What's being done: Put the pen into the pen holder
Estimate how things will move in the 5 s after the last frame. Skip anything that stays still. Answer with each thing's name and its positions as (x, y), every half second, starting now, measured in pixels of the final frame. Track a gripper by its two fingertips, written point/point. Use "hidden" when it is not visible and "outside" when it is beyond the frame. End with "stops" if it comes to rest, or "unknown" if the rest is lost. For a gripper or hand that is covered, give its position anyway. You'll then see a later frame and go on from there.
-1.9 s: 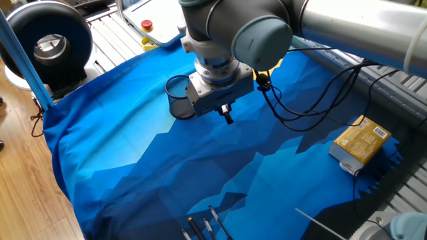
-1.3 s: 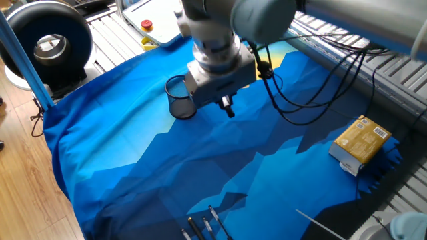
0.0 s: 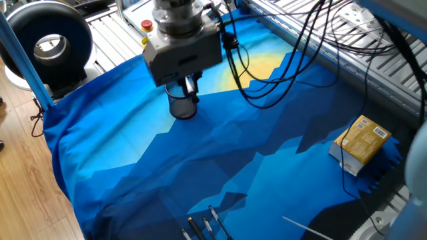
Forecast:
black and white marker pen: (189, 86) (193, 92) (197, 98) (199, 100) (200, 101) (202, 100) (205, 97) (205, 94) (203, 93) (194, 91) (187, 89)
gripper: (193, 92)/(196, 91) (190, 101)/(193, 99) (198, 104)/(201, 103) (201, 106)/(203, 105) (202, 107)/(205, 106) (204, 106)/(207, 105) (208, 103)/(211, 102) (209, 98)/(212, 97) (205, 98)/(208, 97) (197, 98)/(199, 97) (189, 94)/(192, 93)

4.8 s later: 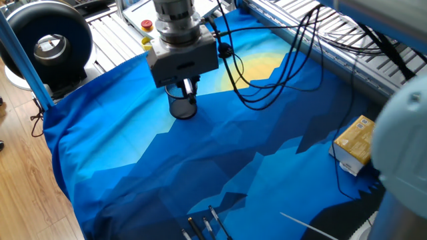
black and white marker pen: (188, 88) (185, 90) (190, 92) (194, 91) (189, 88) (185, 86) (187, 85) (189, 83) (190, 83) (187, 86) (183, 100)
gripper: (191, 95)/(194, 94) (187, 97)/(189, 96) (196, 103)/(199, 102) (198, 97)/(200, 96) (193, 93)/(195, 92) (188, 96)/(191, 95) (191, 96)/(194, 95) (194, 92)/(197, 91) (194, 92)/(196, 91) (187, 93)/(195, 90) (179, 94)/(195, 88)

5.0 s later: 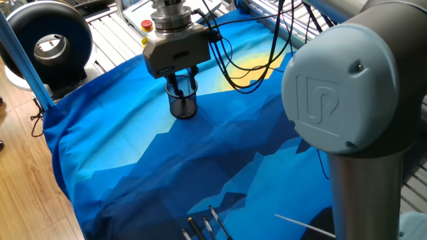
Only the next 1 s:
gripper: (180, 94)/(195, 89) (183, 81)/(199, 75) (185, 56)/(201, 49)

